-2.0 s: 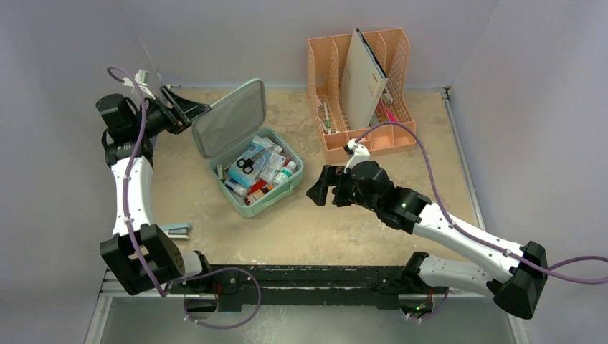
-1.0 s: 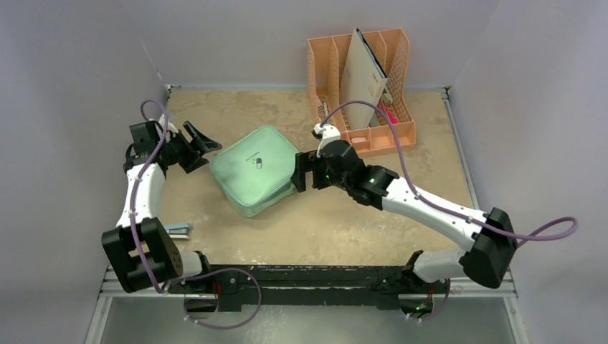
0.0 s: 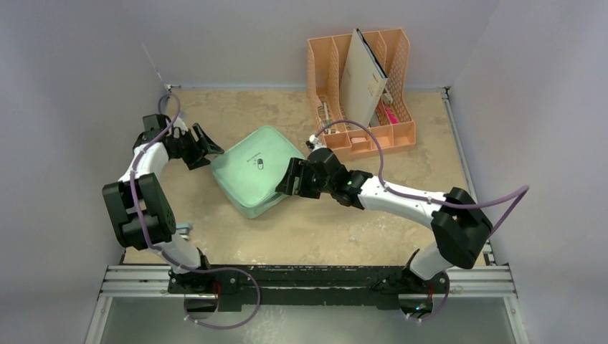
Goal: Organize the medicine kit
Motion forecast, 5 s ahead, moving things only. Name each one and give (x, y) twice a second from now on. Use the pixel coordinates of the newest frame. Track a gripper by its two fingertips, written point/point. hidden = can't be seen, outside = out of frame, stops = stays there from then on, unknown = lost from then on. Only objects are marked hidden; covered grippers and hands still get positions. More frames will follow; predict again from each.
mint green medicine case: (258, 171) (269, 178) stops
robot's left gripper: (213, 161)/(224, 151) (223, 179)/(231, 171) (218, 167)/(229, 156) (223, 168)/(233, 157) (230, 185)/(241, 176) (231, 187)/(243, 175) (213, 191)/(221, 174) (218, 194)/(222, 178) (222, 196)/(224, 181) (226, 190)/(227, 176) (229, 188)/(229, 186)
robot's right gripper: (277, 189)/(294, 192) (297, 198)/(316, 199) (309, 185)/(325, 190) (301, 179)/(312, 186) (297, 175)/(306, 178) (297, 165)/(310, 165) (297, 165)/(313, 164) (283, 183)/(299, 180) (275, 190)/(291, 185) (270, 193)/(286, 188) (269, 197)/(285, 191)

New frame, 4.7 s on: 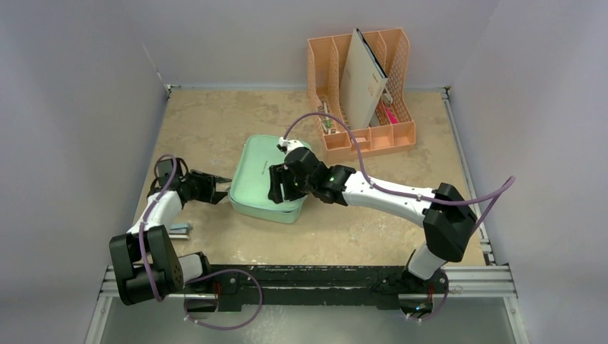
robot's left gripper: (229, 190)/(230, 180) (229, 186)/(229, 185) (228, 188)/(228, 186) (227, 188)/(227, 187) (221, 187)/(222, 186) (222, 189)/(223, 188) (217, 177)/(221, 168) (221, 166)/(230, 156) (232, 170)/(241, 163) (236, 179)/(243, 174) (245, 188)/(250, 183)
robot's right gripper: (269, 196)/(285, 191) (267, 199)/(284, 191) (255, 209)/(265, 186) (251, 210)/(258, 186) (248, 204)/(254, 185) (248, 203)/(253, 184) (260, 204)/(269, 180) (283, 183)/(305, 177) (294, 178)/(310, 179) (288, 179)/(302, 178) (279, 167)/(292, 162)

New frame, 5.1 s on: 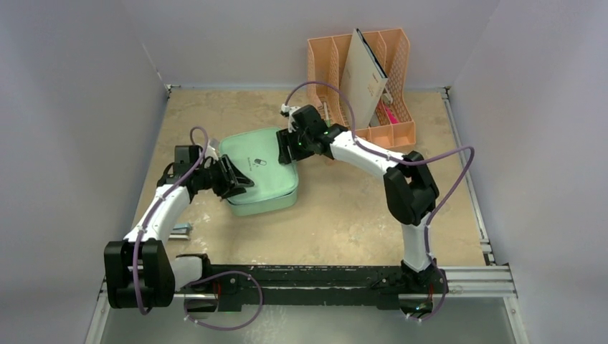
mint green medicine case: (259, 171) (259, 171) (259, 171) (261, 171) (272, 170) (281, 169) stops
robot's left gripper: (246, 188)/(253, 182) (225, 174)/(243, 163) (216, 176)/(219, 174) (227, 186)/(227, 186) (258, 194)/(259, 193) (246, 179)/(255, 172) (248, 177)/(258, 171) (245, 177)/(255, 170) (241, 172)/(249, 164) stops
robot's right gripper: (280, 160)/(294, 155) (294, 150)/(314, 143) (307, 161)/(327, 155) (310, 174)/(329, 171) (308, 186)/(327, 183) (287, 208)/(295, 207) (275, 216)/(286, 216) (258, 209)/(271, 202) (274, 226)/(271, 210) (270, 222)/(262, 209) (271, 207)/(270, 205)

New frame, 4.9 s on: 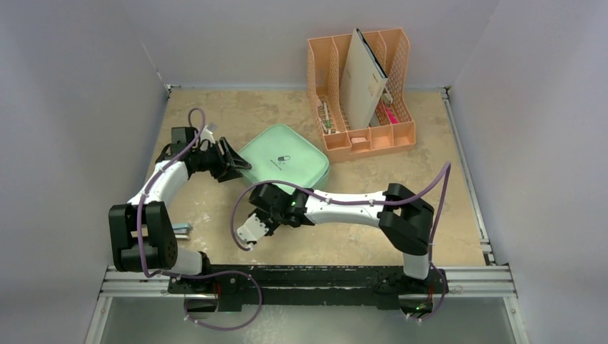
robot's left gripper: (243, 173)/(250, 165) (237, 181)/(245, 173) (233, 176)/(241, 167) (253, 184)/(261, 175) (250, 177)/(254, 173) (221, 151)/(230, 143) (235, 182)/(244, 171) (250, 183)/(255, 177) (253, 181)/(256, 177) stops
robot's right gripper: (272, 209)/(267, 203) (279, 206)/(279, 206) (282, 210)/(282, 210) (279, 211)/(279, 211) (273, 209)/(273, 209) (248, 200)/(248, 200) (244, 201)/(244, 201) (249, 205)/(249, 205) (261, 209)/(261, 209) (273, 209)/(273, 209) (295, 219)/(292, 213)

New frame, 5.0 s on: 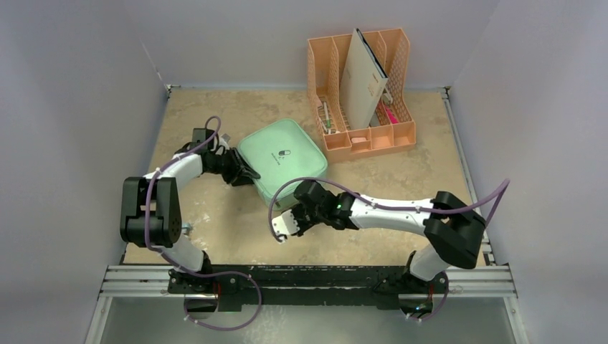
robot's left gripper: (254, 180)/(258, 176) (252, 179)/(256, 174) (252, 179)/(256, 174) (251, 178)/(255, 174) (255, 179)/(259, 175) (257, 182)/(261, 178) (255, 183)/(263, 176) (264, 191)/(268, 188) stops
robot's right gripper: (295, 218)/(292, 211) (277, 209)/(282, 197) (269, 209)/(283, 200) (266, 206)/(276, 201) (264, 204)/(274, 200) (270, 198)/(270, 198) (271, 198)/(271, 198) (271, 199)/(271, 199) (284, 199)/(284, 199) (292, 195)/(292, 195) (298, 194)/(301, 192)

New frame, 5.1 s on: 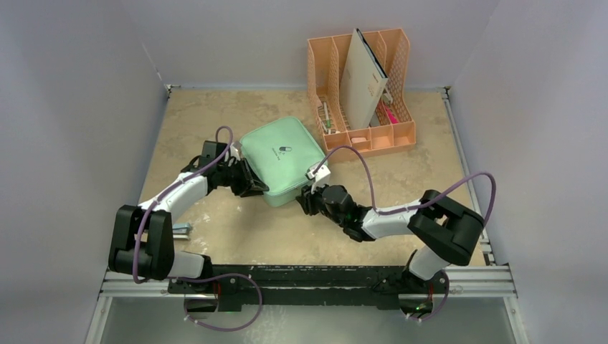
mint green medicine case: (283, 161) (282, 161) (282, 160) (282, 160) (282, 160) (280, 160) (269, 163) (261, 166) stops
robot's left gripper: (264, 191)/(267, 189) (263, 191)/(266, 189) (262, 190)/(265, 188) (262, 188)/(263, 188) (262, 188)/(263, 188) (244, 173)/(251, 169) (231, 174)/(243, 165) (237, 193)/(246, 183) (241, 195)/(247, 187) (240, 191)/(243, 187) (240, 189)/(243, 186)
robot's right gripper: (296, 196)/(302, 192) (292, 193)/(302, 186) (293, 190)/(295, 189) (298, 187)/(298, 187) (309, 182)/(309, 182) (309, 182)/(309, 182) (279, 192)/(279, 192) (259, 202)/(259, 202) (259, 202)/(259, 202) (269, 202)/(269, 202) (280, 200)/(280, 200)

